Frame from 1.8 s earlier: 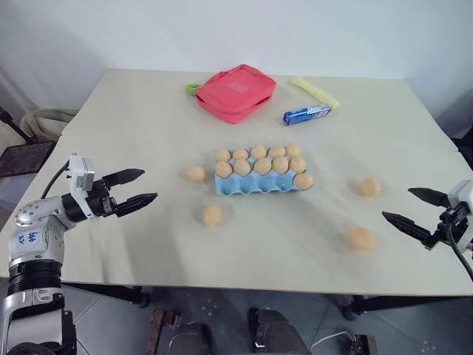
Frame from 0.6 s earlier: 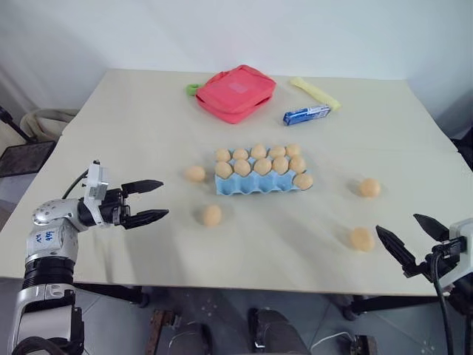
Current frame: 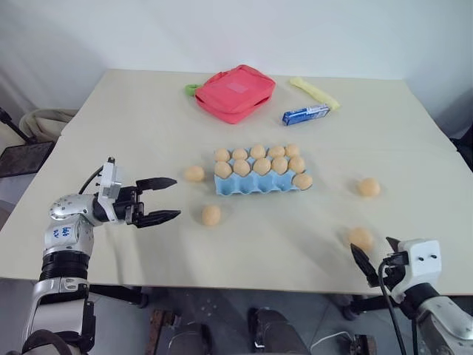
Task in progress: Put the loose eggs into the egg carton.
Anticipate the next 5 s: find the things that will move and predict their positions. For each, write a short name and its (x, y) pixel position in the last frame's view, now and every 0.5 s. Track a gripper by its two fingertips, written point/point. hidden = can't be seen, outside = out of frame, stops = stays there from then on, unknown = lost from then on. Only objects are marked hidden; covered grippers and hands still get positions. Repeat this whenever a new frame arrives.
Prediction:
brown egg: (361, 239) (350, 218) (338, 197) (308, 177) (287, 177) (285, 178) (287, 179) (286, 179) (285, 178) stops
right gripper: (350, 244)/(386, 237) (337, 220)/(365, 213) (323, 195)/(345, 189) (293, 174)/(309, 166) (271, 175)/(290, 164) (258, 169)/(283, 151) (313, 180)/(344, 164) (391, 212)/(429, 199) (409, 221)/(451, 212) (364, 175)/(398, 171) (360, 174)/(387, 170)

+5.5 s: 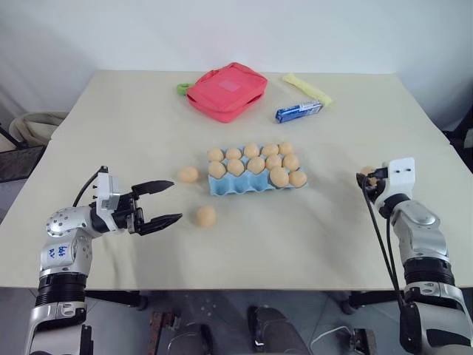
brown egg: (279, 177) (281, 177) hidden hidden hidden (285, 178) (287, 178) (287, 178) (287, 178) (288, 179) (292, 179)
brown egg: (368, 176) (293, 150) (259, 165) (258, 176) (261, 180) (265, 181) (266, 181) (267, 180) (267, 180) (268, 181) (271, 182)
brown egg: (206, 216) (208, 216) (207, 217) (207, 217) (209, 216) (211, 216) (213, 215) (214, 214) (214, 215) (215, 215) (224, 209)
brown egg: (188, 175) (191, 174) (190, 174) (189, 175) (191, 174) (194, 174) (196, 173) (197, 173) (197, 173) (197, 173) (201, 173)
left gripper: (174, 183)/(183, 215) (174, 183)/(183, 215) (172, 186)/(181, 217) (171, 187)/(180, 218) (164, 180)/(179, 208) (151, 176)/(174, 197) (144, 192)/(174, 204) (164, 214)/(194, 226) (191, 210)/(218, 227) (207, 203)/(231, 221) (223, 199)/(241, 212)
right gripper: (356, 174)/(375, 169) (280, 151)/(302, 144) (248, 168)/(269, 159) (242, 180)/(265, 165) (266, 188)/(288, 164) (313, 203)/(330, 172) (348, 221)/(363, 190) (364, 228)/(379, 196) (363, 224)/(379, 193) (363, 222)/(381, 192) (365, 223)/(383, 192)

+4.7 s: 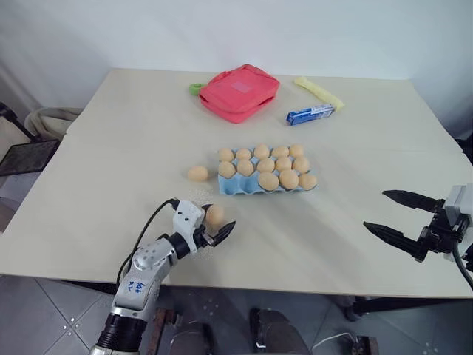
brown egg: (268, 181) (273, 182) stops
brown egg: (215, 215) (230, 206) (256, 183) (261, 177) (258, 177) stops
brown egg: (198, 173) (203, 172) (203, 172) (203, 173) (203, 173) (202, 174) (203, 174) (203, 173) (202, 174) (205, 173) (209, 164)
left gripper: (213, 205)/(236, 221) (229, 195)/(244, 206) (253, 174)/(269, 185) (259, 168)/(274, 177) (258, 162)/(275, 176) (240, 155)/(264, 175) (191, 171)/(218, 188) (164, 186)/(191, 197) (186, 165)/(210, 176) (205, 164)/(224, 175) (206, 156)/(223, 167)
right gripper: (364, 223)/(382, 192) (365, 223)/(384, 192) (358, 227)/(380, 197) (351, 229)/(375, 204) (352, 231)/(377, 206) (352, 233)/(375, 208) (347, 227)/(368, 202) (340, 221)/(360, 195) (336, 221)/(356, 195) (336, 223)/(357, 197) (338, 226)/(359, 201)

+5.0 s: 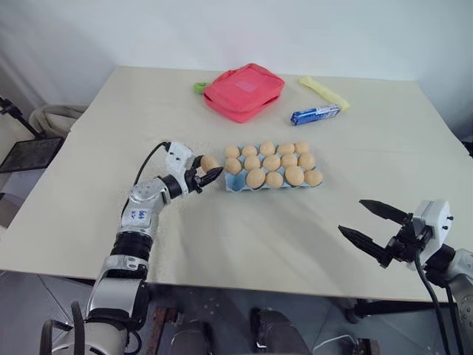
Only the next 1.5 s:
brown egg: (209, 164) (232, 169) (234, 181) (234, 181)
left gripper: (206, 156)/(223, 167) (229, 158)/(245, 175) (234, 157)/(248, 178) (172, 140)/(188, 164)
right gripper: (338, 226)/(359, 201) (344, 231)/(366, 207) (345, 231)/(369, 207) (354, 226)/(377, 201)

